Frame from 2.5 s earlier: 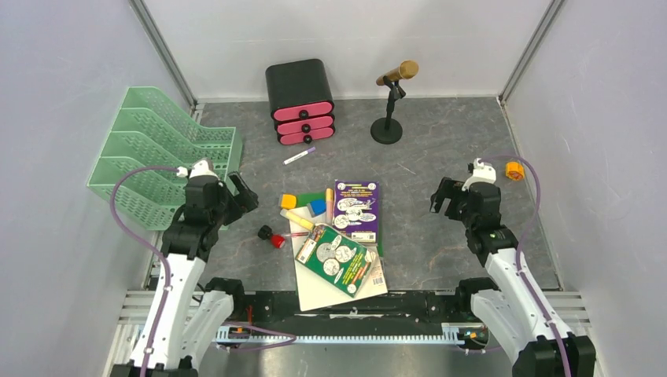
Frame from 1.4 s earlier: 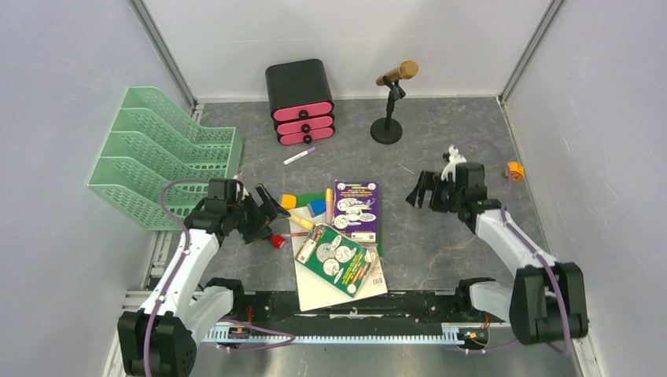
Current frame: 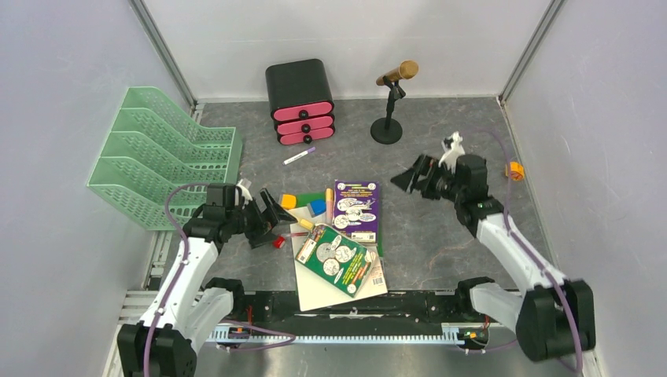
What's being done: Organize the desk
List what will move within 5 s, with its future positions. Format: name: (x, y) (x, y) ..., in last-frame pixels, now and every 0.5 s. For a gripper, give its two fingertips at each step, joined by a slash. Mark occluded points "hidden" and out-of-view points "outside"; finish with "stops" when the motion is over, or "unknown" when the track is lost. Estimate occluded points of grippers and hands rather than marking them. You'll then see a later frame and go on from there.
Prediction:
green book: (337, 259) (337, 259) (337, 259) (337, 259) (337, 259) (340, 258) (344, 257) (346, 256) (350, 255) (356, 254) (358, 239)
robot's left gripper: (278, 237)/(295, 221) (281, 240)/(299, 225) (291, 249)/(314, 237) (286, 263)/(310, 247) (299, 270)/(318, 255) (309, 260)/(326, 245) (307, 250)/(326, 235) (312, 259)/(326, 245) (332, 249)/(343, 238) (336, 248)/(348, 237) (314, 231)/(336, 219)
robot's right gripper: (392, 179)/(411, 184) (393, 225)/(413, 223) (390, 233)/(410, 229) (382, 234)/(399, 226) (361, 246)/(374, 236) (360, 262)/(371, 252) (363, 263)/(376, 253) (362, 258)/(376, 250) (361, 261)/(374, 254) (363, 254)/(367, 252) (363, 241)/(367, 239)

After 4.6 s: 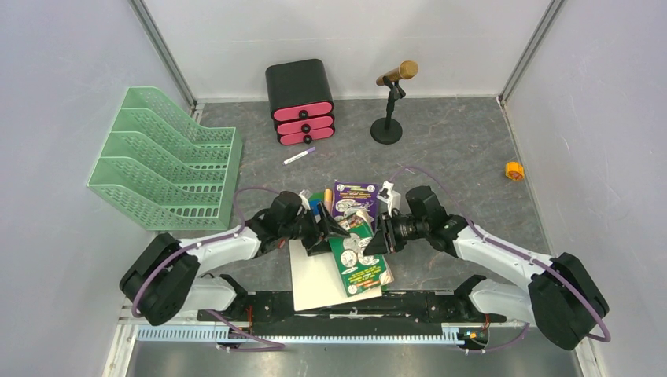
green book: (359, 253) (357, 233) (356, 230) (358, 241) (358, 246) (356, 244) (354, 244) (352, 245) (353, 246) (353, 246) (344, 233)
robot's left gripper: (335, 248)/(349, 235) (303, 227)/(326, 216) (291, 219)/(318, 215) (306, 221)/(331, 224) (317, 229)/(337, 235) (322, 234)/(339, 240) (332, 241)/(340, 245) (339, 232)/(346, 235) (346, 227)/(352, 229) (350, 226)/(353, 227) (344, 211)/(347, 214)
robot's right gripper: (364, 253)/(367, 251) (362, 233)/(366, 231) (362, 230)/(365, 227) (365, 239)/(367, 235) (364, 244)/(365, 240) (361, 240)/(362, 236) (361, 243)/(361, 239) (361, 243)/(361, 239) (363, 244)/(363, 240) (362, 246)/(362, 241) (361, 235)/(372, 215)

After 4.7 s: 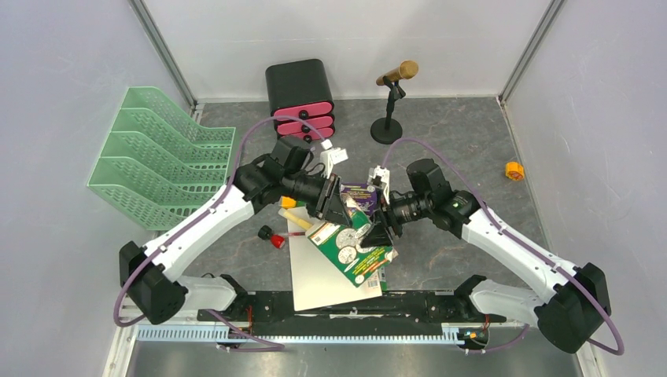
green book: (351, 243) (338, 224) (341, 227) (355, 231) (357, 231) (360, 233) (357, 225) (333, 208) (327, 198) (339, 200) (330, 199)
robot's left gripper: (349, 222)/(352, 224) (334, 209)/(337, 212) (334, 212)/(338, 214) (349, 217)/(351, 219) (346, 211)/(352, 216) (343, 214)/(345, 215) (344, 206)/(346, 208) (321, 196)/(325, 196) (307, 184)/(311, 184) (318, 188)/(321, 188) (311, 178)/(314, 177)
robot's right gripper: (360, 244)/(363, 231) (368, 220)/(384, 201) (365, 212)/(377, 194) (353, 229)/(352, 215) (353, 225)/(353, 221) (355, 226)/(355, 222) (357, 218)/(367, 200) (372, 201)/(393, 185) (373, 204)/(393, 187) stops

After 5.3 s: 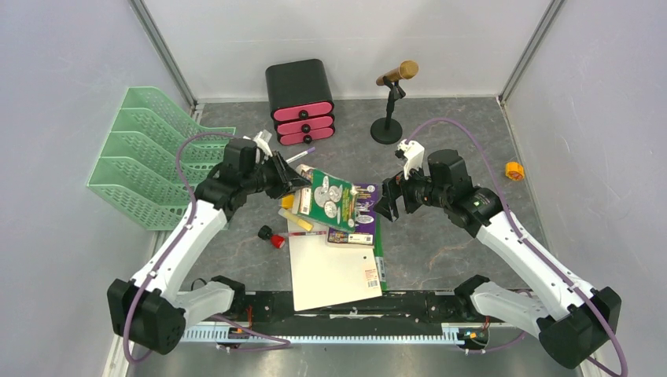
green book: (325, 199) (278, 195) (247, 180) (227, 169) (212, 172) hidden hidden hidden hidden hidden (179, 184)
robot's left gripper: (306, 185)/(309, 183) (260, 174)/(264, 171) (236, 163)/(240, 159) (212, 153)/(216, 149) (196, 167)/(200, 163) (189, 172)/(193, 167) (178, 180)/(182, 175) (167, 188)/(170, 183) (163, 193)/(166, 188) (167, 190)/(169, 185) (163, 180)/(166, 175)
robot's right gripper: (374, 207)/(394, 191) (373, 207)/(393, 192) (372, 208)/(393, 193) (372, 210)/(392, 194) (374, 219)/(394, 205) (374, 218)/(393, 204) (374, 220)/(393, 206) stops

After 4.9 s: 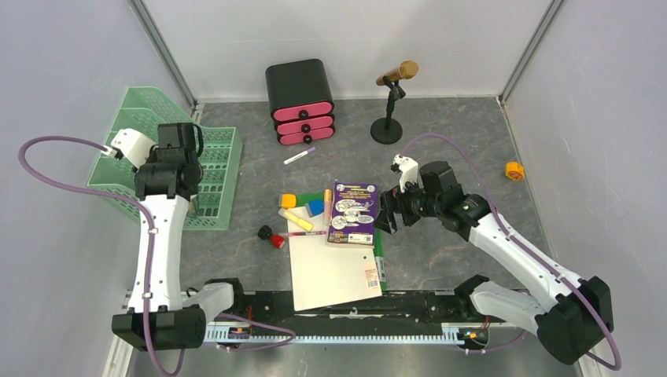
robot's left gripper: (163, 181)/(166, 175) (159, 173)/(162, 168) (148, 178)/(151, 173) (156, 183)/(158, 178) (165, 193)/(166, 187) (163, 198)/(164, 193) (161, 209)/(163, 187) (164, 211)/(167, 180) (187, 212)/(195, 182) (233, 218)/(243, 194) (255, 229)/(264, 208)
robot's right gripper: (374, 223)/(393, 210) (374, 225)/(393, 212) (374, 227)/(393, 213) (375, 228)/(394, 213) (376, 231)/(395, 216) (376, 234)/(394, 220) (376, 234)/(394, 220) (377, 233)/(395, 218) (376, 231)/(394, 216) (377, 234)/(395, 219) (376, 248)/(394, 235)

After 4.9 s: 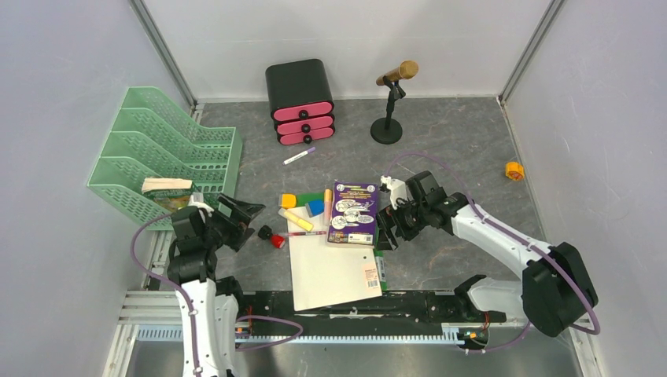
robot's left gripper: (253, 228)/(263, 207) (257, 233)/(271, 213) (275, 239)/(303, 232) (296, 225)/(325, 225) (327, 225)/(353, 222) (331, 224)/(355, 220) (336, 230)/(355, 226) (341, 234)/(359, 230) (341, 234)/(361, 230) (314, 220)/(341, 213) (285, 218)/(314, 211)
robot's right gripper: (377, 247)/(394, 235) (374, 247)/(392, 236) (375, 249)/(392, 238) (382, 242)/(399, 233) (383, 239)/(401, 231) (372, 226)/(389, 223) (368, 227)/(381, 230) (370, 228)/(376, 232) (371, 229)/(374, 230) (369, 214)/(371, 215) (375, 219)/(378, 219)

